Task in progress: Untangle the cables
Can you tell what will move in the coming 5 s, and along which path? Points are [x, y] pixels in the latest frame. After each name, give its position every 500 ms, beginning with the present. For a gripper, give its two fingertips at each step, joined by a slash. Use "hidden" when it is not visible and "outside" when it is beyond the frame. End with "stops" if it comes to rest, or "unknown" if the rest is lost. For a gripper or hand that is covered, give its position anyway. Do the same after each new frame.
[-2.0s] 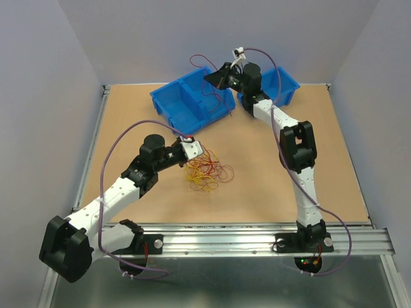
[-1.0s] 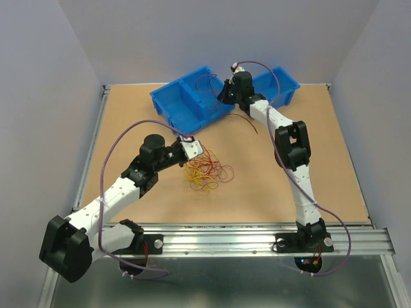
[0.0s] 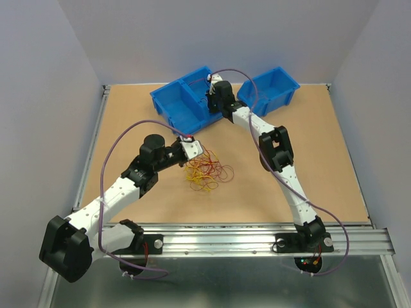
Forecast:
dark red cable: [207, 95] [208, 96] [209, 96] [210, 96] [211, 96] [212, 98] [217, 105] stops
robot's right gripper: [209, 106]/[210, 105] [209, 94]/[216, 92] [227, 113]/[237, 109] [233, 125]/[245, 118] [234, 116]/[246, 110] [234, 118]/[242, 115] [236, 126]/[236, 126] [233, 127]/[233, 127] [228, 123]/[237, 119] [224, 125]/[233, 119] [224, 121]/[224, 121]

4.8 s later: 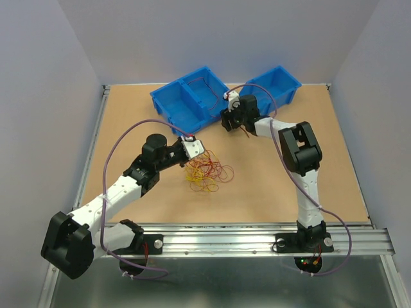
dark red cable: [217, 105] [214, 101] [210, 94] [205, 92] [204, 94] [207, 96] [207, 96] [207, 96] [208, 96] [208, 94] [206, 91]
robot's right gripper: [221, 124]/[229, 119] [223, 119]/[223, 119] [216, 101]/[216, 101] [203, 99]/[203, 99] [198, 101]/[198, 101] [200, 97]/[211, 90] [218, 103]/[228, 100] [231, 105]/[241, 106] [236, 108]/[238, 108] [234, 106]/[234, 106] [220, 98]/[220, 98]

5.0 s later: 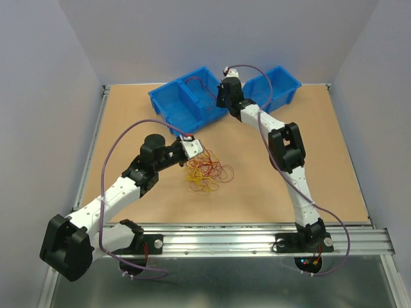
thin pink cable: [207, 172] [207, 172] [207, 172] [202, 174] [187, 192] [187, 192] [187, 192] [188, 192] [189, 192] [190, 192] [187, 179]
tangle of red and yellow cables: [207, 171] [207, 171] [207, 171] [206, 170] [204, 173] [204, 173] [204, 173] [204, 173] [204, 173] [204, 173] [198, 181]
robot's left gripper: [199, 144]/[200, 146] [199, 144]/[200, 146] [198, 143]/[199, 145] [193, 113]/[195, 115] [198, 111]/[203, 117] [173, 109]/[181, 113] [152, 101]/[161, 103] [152, 101]/[161, 103] [153, 101]/[161, 103] [153, 101]/[162, 103] [162, 103]/[170, 106]
robot's right gripper: [219, 99]/[219, 99] [215, 106]/[218, 106] [213, 109]/[225, 106] [211, 147]/[220, 136] [203, 158]/[213, 143] [191, 191]/[197, 177] [172, 207]/[174, 192] [178, 212]/[179, 200] [177, 218]/[178, 206] [183, 213]/[183, 213] [174, 172]/[174, 172]

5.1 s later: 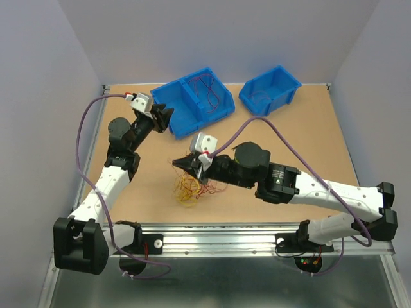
thin pink cable: [186, 177] [194, 110] [236, 84] [266, 74] [268, 71] [274, 64] [270, 63] [262, 61] [260, 64] [264, 82] [271, 83]
tangle of red and yellow cables: [196, 183] [200, 192] stops
robot's right gripper: [172, 162]/[172, 162] [195, 69]/[195, 69] [248, 14]/[248, 14] [275, 17]/[275, 17] [275, 8]/[275, 8] outside outside outside [265, 5]/[265, 5] [267, 42]/[267, 42] [285, 40]/[285, 40]

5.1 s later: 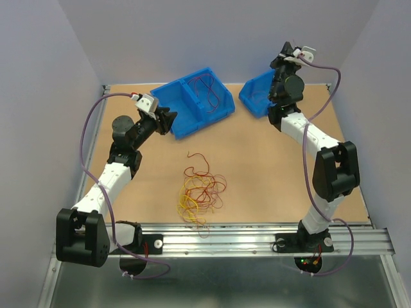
thin pink cable: [273, 83] [270, 88] [266, 93] [264, 96] [264, 99] stops
robot's left gripper: [169, 108]/[177, 112] [169, 108]/[177, 112] [169, 108]/[177, 112] [170, 108]/[177, 112] [170, 109]/[178, 113] [170, 109]/[179, 114] [172, 109]/[184, 118] [196, 130]/[205, 146] [217, 165]/[218, 183] [220, 176]/[220, 188] [219, 171]/[219, 171]
robot's right gripper: [287, 41]/[287, 41] [282, 48]/[282, 48] [268, 66]/[268, 66] [267, 80]/[267, 80] [268, 98]/[268, 98] [273, 82]/[280, 85] [258, 91]/[271, 97] [229, 164]/[243, 161] [246, 162]/[261, 161] [251, 162]/[266, 162] [245, 166]/[258, 164]

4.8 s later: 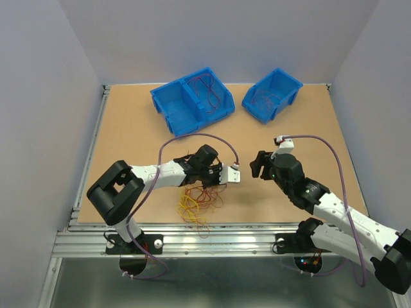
tangle of red and yellow cables: [200, 194] [200, 194] [200, 195] [200, 194] [202, 193] [205, 192] [205, 191] [205, 192] [203, 190] [202, 187] [201, 184]
robot's left gripper: [220, 182]/[220, 182] [218, 164]/[218, 164] [215, 161]/[215, 161] [207, 152]/[207, 152] [208, 152]/[208, 152] [211, 156]/[214, 168] [213, 154]/[215, 174] [215, 167]/[215, 167] [206, 147]/[206, 147] [201, 141]/[201, 141] [198, 138]/[198, 138]
robot's right gripper: [251, 162]/[265, 162] [235, 172]/[246, 169] [218, 180]/[227, 175] [214, 182]/[222, 177] [220, 178]/[220, 178] [228, 167]/[228, 167] [223, 168]/[223, 168] [216, 170]/[218, 169] [214, 176]/[221, 169] [221, 180]/[226, 177] [223, 188]/[228, 184]

